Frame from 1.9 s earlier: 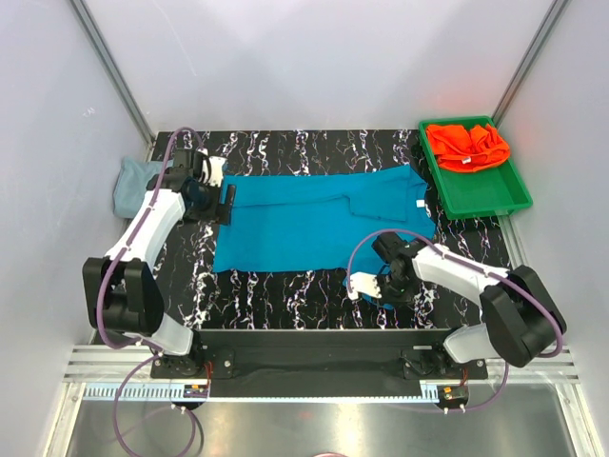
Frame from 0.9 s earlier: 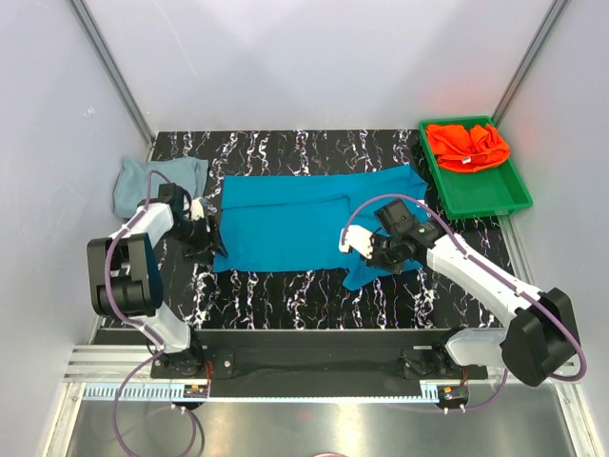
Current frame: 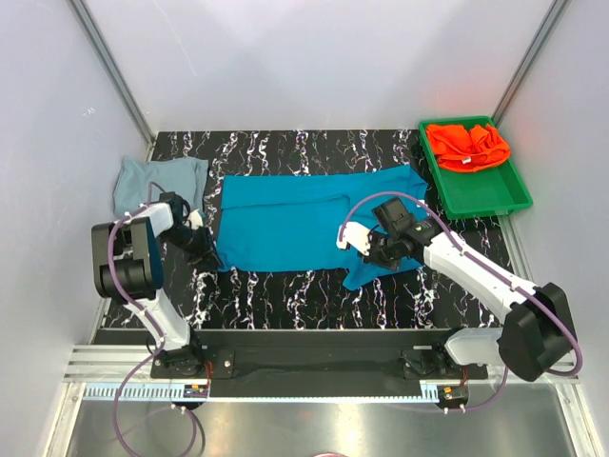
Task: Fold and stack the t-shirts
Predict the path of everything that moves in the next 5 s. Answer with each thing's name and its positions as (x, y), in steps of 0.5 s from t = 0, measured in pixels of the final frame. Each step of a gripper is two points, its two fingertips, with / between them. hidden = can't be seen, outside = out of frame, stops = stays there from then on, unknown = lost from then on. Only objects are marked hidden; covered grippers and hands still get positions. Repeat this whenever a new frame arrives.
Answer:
teal t-shirt: (326, 223) (326, 221) (330, 214) (329, 207) stops
robot's left gripper: (219, 272)/(224, 269) (219, 262)/(219, 262) (209, 222)/(209, 222) (213, 209)/(213, 209) (220, 201)/(220, 201) (222, 200)/(222, 200) (211, 201)/(233, 197) (237, 204)/(257, 203) (244, 212)/(264, 211) (243, 218)/(263, 217) (242, 218)/(262, 217)
robot's right gripper: (376, 263)/(376, 263) (377, 247)/(377, 247) (395, 225)/(395, 225) (399, 202)/(399, 202) (402, 169)/(402, 169) (397, 174)/(397, 174) (395, 172)/(395, 172) (395, 176)/(409, 168) (375, 166)/(398, 156) (355, 195)/(371, 193) (363, 180)/(380, 177)

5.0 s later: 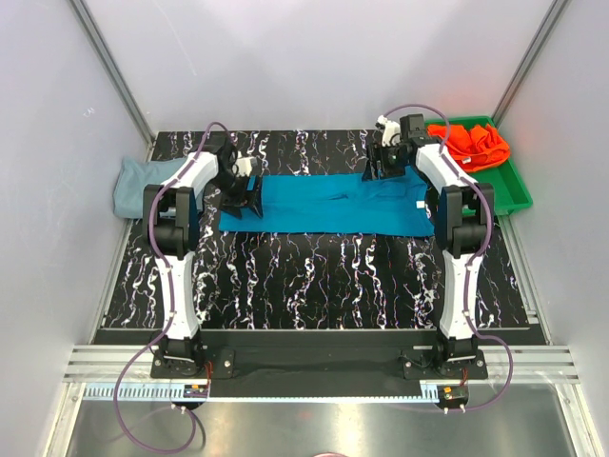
robot's left gripper: (242, 218)/(262, 217) (243, 218)/(263, 218) (245, 218)/(265, 218) (245, 219)/(265, 219) (245, 219)/(265, 219) (245, 219)/(265, 218) (245, 219)/(265, 219) (245, 219)/(265, 218) (242, 203)/(263, 205) (238, 203)/(259, 206) (238, 224)/(260, 228)
robot's right gripper: (363, 180)/(380, 177) (374, 184)/(388, 181) (367, 181)/(379, 178) (362, 185)/(374, 181) (366, 187)/(368, 186) (364, 178)/(365, 178) (356, 178)/(371, 172) (371, 173)/(386, 172) (371, 204)/(384, 208) (371, 201)/(383, 205) (376, 183)/(390, 185)

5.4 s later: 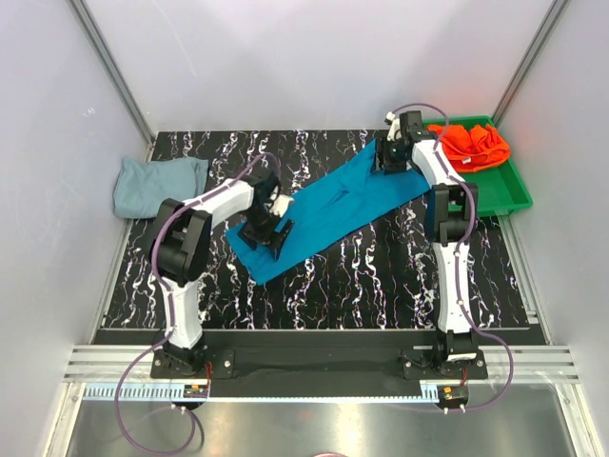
teal t-shirt: (329, 210) (328, 212) (327, 212) (327, 212) (327, 213) (328, 214) (329, 214) (328, 215) (327, 217) (323, 225) (323, 227)
robot's left gripper: (255, 250)/(276, 259) (250, 245)/(273, 259) (243, 212)/(267, 223) (240, 222)/(260, 228) (240, 250)/(255, 254) (253, 280)/(258, 282) (253, 277)/(269, 285) (248, 257)/(263, 264) (258, 259)/(258, 259) (252, 277)/(252, 277) (256, 280)/(256, 280)
robot's right gripper: (370, 172)/(384, 172) (352, 170)/(366, 168) (377, 160)/(393, 159) (386, 184)/(401, 187) (383, 183)/(398, 186) (381, 167)/(395, 170) (376, 168)/(390, 169) (376, 169)/(391, 170) (376, 169)/(391, 170) (375, 161)/(391, 162) (370, 168)/(386, 169)

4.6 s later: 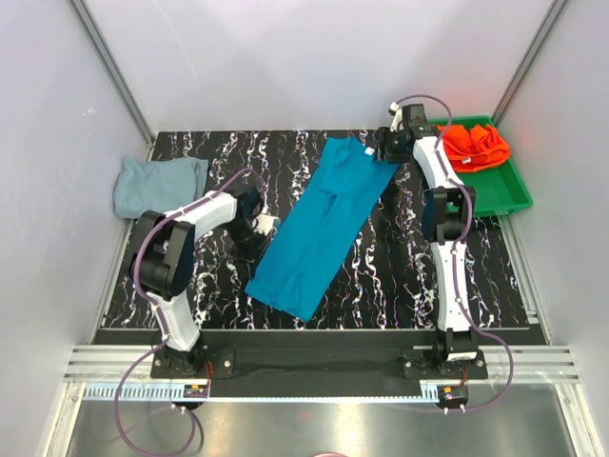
robot's left gripper: (253, 278)/(253, 278) (261, 282)/(261, 282) (265, 285)/(265, 285) (268, 280)/(268, 280) (266, 264)/(266, 264) (265, 266)/(265, 266) (268, 280)/(268, 280) (295, 296)/(295, 296) (286, 288)/(303, 305) (258, 257)/(277, 278) (259, 244)/(277, 261)
robot's right gripper: (373, 161)/(388, 162) (370, 168)/(386, 169) (356, 162)/(372, 162) (357, 151)/(374, 151) (363, 176)/(378, 185) (363, 178)/(377, 187) (358, 162)/(371, 171) (354, 158)/(367, 167) (368, 167)/(390, 176) (389, 210)/(410, 194) (377, 265)/(388, 244)

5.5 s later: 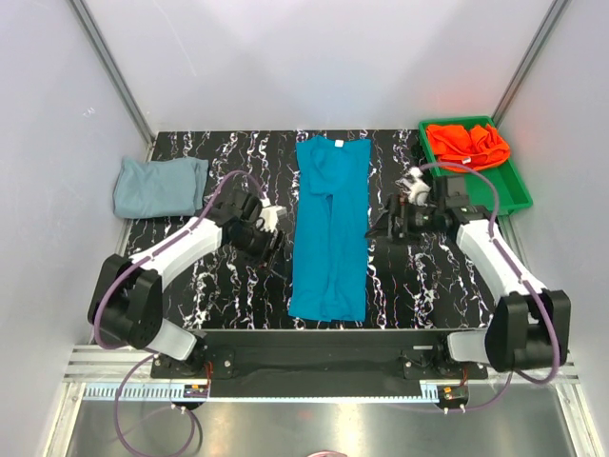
teal t-shirt: (331, 228) (331, 228) (331, 228) (331, 228) (331, 228) (332, 226) (334, 217) (336, 202) (338, 195) stops
robot's left gripper: (272, 273)/(287, 276) (274, 289)/(290, 288) (278, 297)/(293, 294) (286, 301)/(298, 298) (290, 307)/(299, 305) (295, 308)/(295, 308) (303, 285)/(303, 285) (303, 246)/(303, 246) (310, 223)/(310, 223) (311, 210)/(311, 210) (297, 209)/(316, 210)
robot's right gripper: (366, 236)/(384, 242) (373, 272)/(383, 285) (359, 296)/(372, 308) (358, 300)/(369, 309) (355, 304)/(363, 310) (359, 310)/(359, 310) (357, 281)/(357, 281) (368, 231)/(368, 231) (367, 216)/(367, 216) (366, 198)/(366, 198) (362, 194)/(371, 200)

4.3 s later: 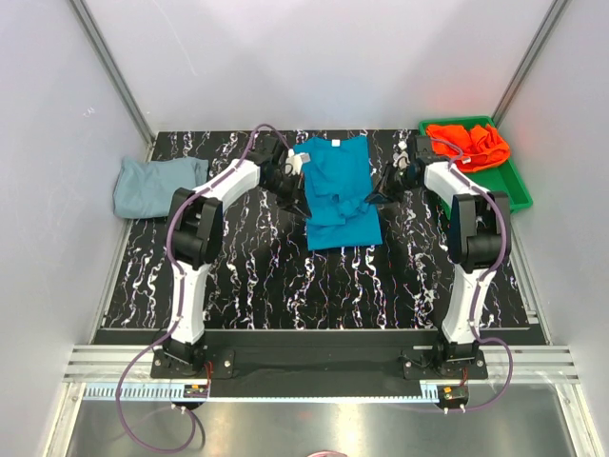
robot's left gripper: (310, 216)/(310, 216) (307, 211)/(313, 211) (283, 185)/(306, 191) (273, 212)/(295, 217) (275, 201)/(298, 207) (295, 213)/(317, 222) (293, 223)/(315, 232) (306, 208)/(328, 218) (303, 235)/(324, 241) (310, 213)/(330, 217) (313, 183)/(334, 188)
robot's right gripper: (367, 201)/(367, 201) (365, 200)/(366, 201) (367, 178)/(376, 181) (346, 204)/(352, 205) (341, 218)/(347, 219) (338, 213)/(345, 215) (334, 169)/(341, 170) (361, 174)/(370, 175) (367, 201)/(376, 201) (366, 213)/(374, 215) (366, 225)/(374, 227)

